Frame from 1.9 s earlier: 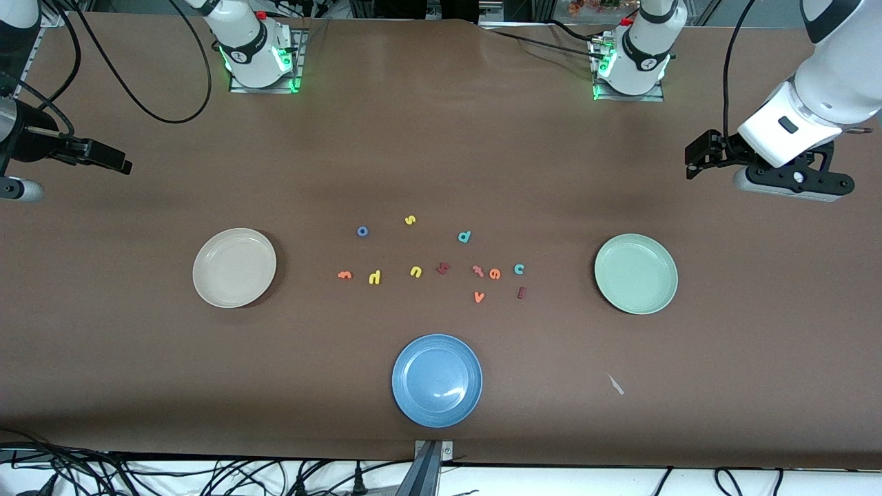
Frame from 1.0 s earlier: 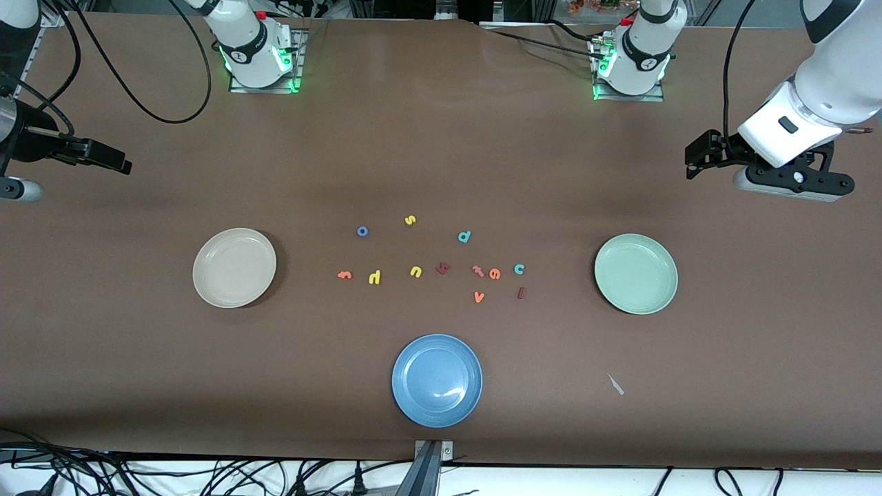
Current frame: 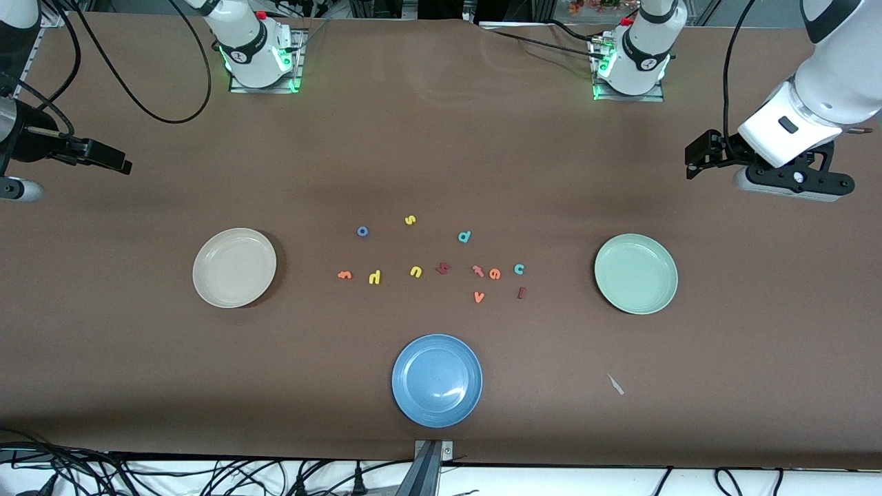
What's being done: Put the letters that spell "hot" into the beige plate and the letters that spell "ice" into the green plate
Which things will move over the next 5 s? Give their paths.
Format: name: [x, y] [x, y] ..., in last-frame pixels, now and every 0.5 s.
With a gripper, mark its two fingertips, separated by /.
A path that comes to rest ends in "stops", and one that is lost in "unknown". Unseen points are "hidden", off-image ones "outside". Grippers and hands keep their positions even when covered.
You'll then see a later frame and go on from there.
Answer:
robot's left gripper: [689, 174]/[744, 182] [689, 174]/[744, 182] [689, 174]/[744, 182] [689, 174]/[744, 182] [689, 174]/[744, 182] [689, 174]/[744, 182] [689, 174]/[744, 182] [689, 174]/[744, 182] [689, 174]/[744, 182] [684, 176]/[738, 184] [621, 191]/[669, 205]

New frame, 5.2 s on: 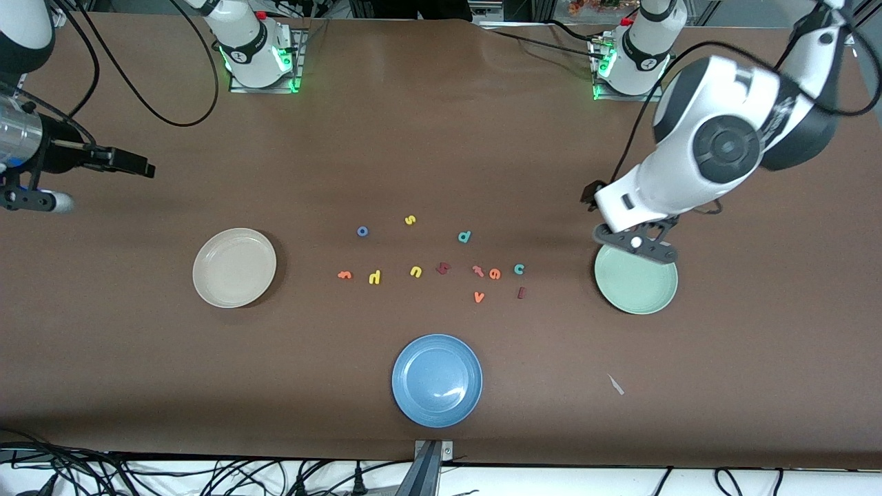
robot's left gripper: [592, 207]/[636, 222] [538, 252]/[577, 269] [511, 286]/[537, 298] [516, 289]/[535, 298] [516, 287]/[533, 294] [515, 288]/[530, 295] [522, 291]/[524, 292] [545, 289]/[548, 290] [608, 275]/[610, 277] [633, 276]/[636, 277] [616, 269]/[641, 281]
robot's right gripper: [108, 168]/[153, 174] [179, 203]/[221, 213] [230, 210]/[270, 223] [299, 220]/[335, 232] [332, 223]/[364, 236] [341, 225]/[371, 236] [347, 228]/[370, 236] [350, 229]/[367, 235] [355, 229]/[370, 234] stops

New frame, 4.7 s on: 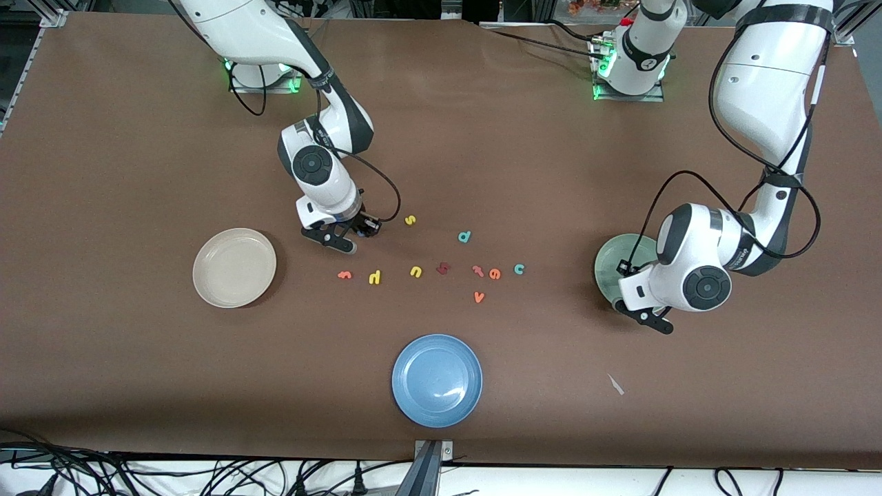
robot's left gripper: [629, 274]/[638, 278] [598, 263]/[632, 278] [525, 240]/[562, 250] [501, 249]/[528, 256] [505, 259]/[529, 265] [510, 264]/[528, 269] [517, 267]/[525, 269] [547, 265]/[556, 267] [611, 271]/[619, 275] [609, 262]/[627, 270] [579, 255]/[615, 270]
robot's right gripper: [357, 231]/[367, 234] [359, 233]/[368, 237] [319, 245]/[330, 249] [256, 256]/[267, 257] [219, 261]/[235, 261] [247, 257]/[275, 274] [315, 254]/[332, 283] [333, 257]/[346, 288] [338, 259]/[348, 286] [343, 270]/[347, 281] [341, 272]/[344, 277]

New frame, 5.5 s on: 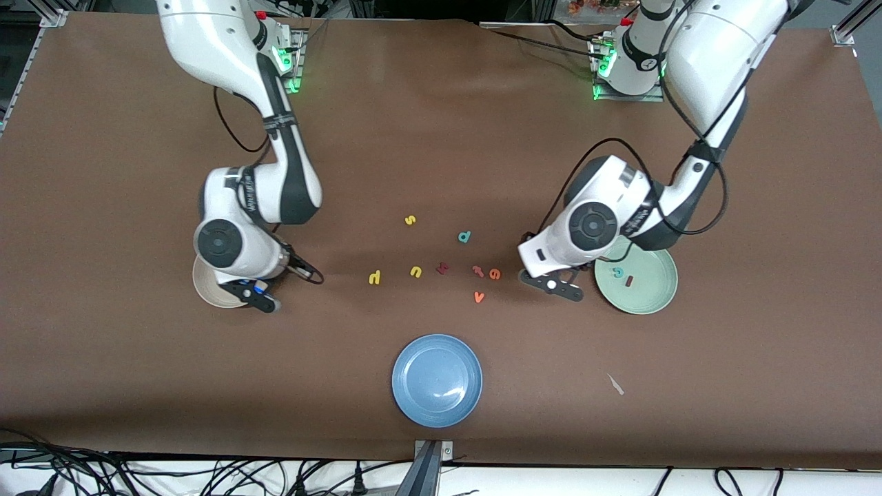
yellow letter h: [373, 277] [373, 277] [373, 277] [373, 277] [373, 277] [373, 277] [373, 277] [373, 277] [373, 277] [342, 273] [295, 267]
robot's left gripper: [531, 249]/[567, 262] [489, 258]/[516, 274] [488, 267]/[509, 289] [479, 262]/[496, 282] [483, 265]/[497, 283] [488, 270]/[494, 278] [506, 267]/[512, 275] [575, 264]/[582, 273] [628, 270]/[634, 279] [622, 254]/[636, 274] [617, 244]/[646, 274]
robot's right gripper: [292, 263]/[298, 266] [253, 255]/[260, 257] [230, 259]/[246, 260] [273, 255]/[305, 272] [322, 253]/[355, 267] [346, 266]/[382, 272] [355, 272]/[391, 275] [355, 277]/[383, 279] [364, 277]/[378, 278] [354, 280]/[364, 281] [292, 271]/[302, 272]

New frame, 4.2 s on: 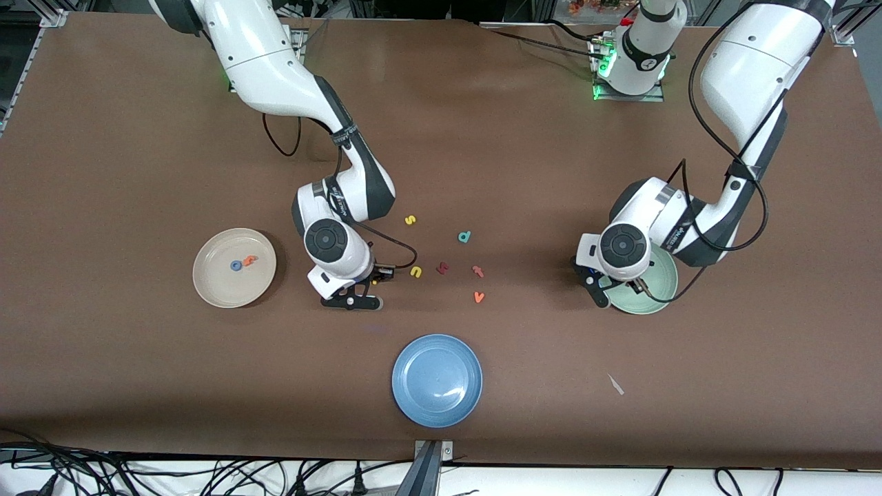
yellow letter h: [373, 277] [327, 271] [280, 265] [234, 259] [256, 274] stops
robot's left gripper: [622, 265]/[628, 274] [618, 250]/[637, 277] [622, 237]/[653, 266] [622, 222]/[663, 243] [692, 214]/[747, 221] [713, 178]/[770, 182] [704, 173]/[760, 178] [707, 167]/[763, 172] [713, 163]/[768, 167] [711, 154]/[767, 158] [712, 154]/[768, 159]
robot's right gripper: [367, 278]/[376, 278] [331, 280]/[341, 281] [271, 267]/[280, 267] [227, 257]/[238, 257] [217, 260]/[250, 259] [198, 254]/[237, 253] [161, 240]/[204, 236] [91, 179]/[147, 173] [57, 159]/[115, 156] [61, 160]/[119, 156] [63, 149]/[118, 149]

